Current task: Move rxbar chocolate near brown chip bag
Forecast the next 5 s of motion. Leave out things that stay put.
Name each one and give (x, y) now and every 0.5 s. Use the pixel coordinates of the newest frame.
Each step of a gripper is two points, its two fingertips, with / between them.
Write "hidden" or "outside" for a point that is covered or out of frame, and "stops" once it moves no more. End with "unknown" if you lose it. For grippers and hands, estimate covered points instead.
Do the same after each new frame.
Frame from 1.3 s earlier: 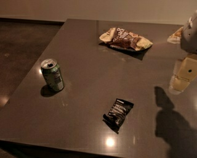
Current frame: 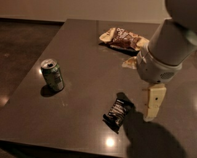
black rxbar chocolate bar: (118, 113) (118, 113) (118, 113) (118, 113) (118, 113) (117, 104) (122, 94) (131, 78) (139, 63) (139, 61) (139, 59)
robot gripper: (123, 65)/(147, 120) (107, 80)/(138, 132) (100, 88)/(133, 137) (99, 92)/(128, 136) (104, 103)/(122, 130) (106, 100)/(118, 115) (116, 92)/(120, 102) (126, 75)/(128, 83) (133, 61)/(135, 69) (133, 60)/(134, 66) (133, 58)/(134, 64)

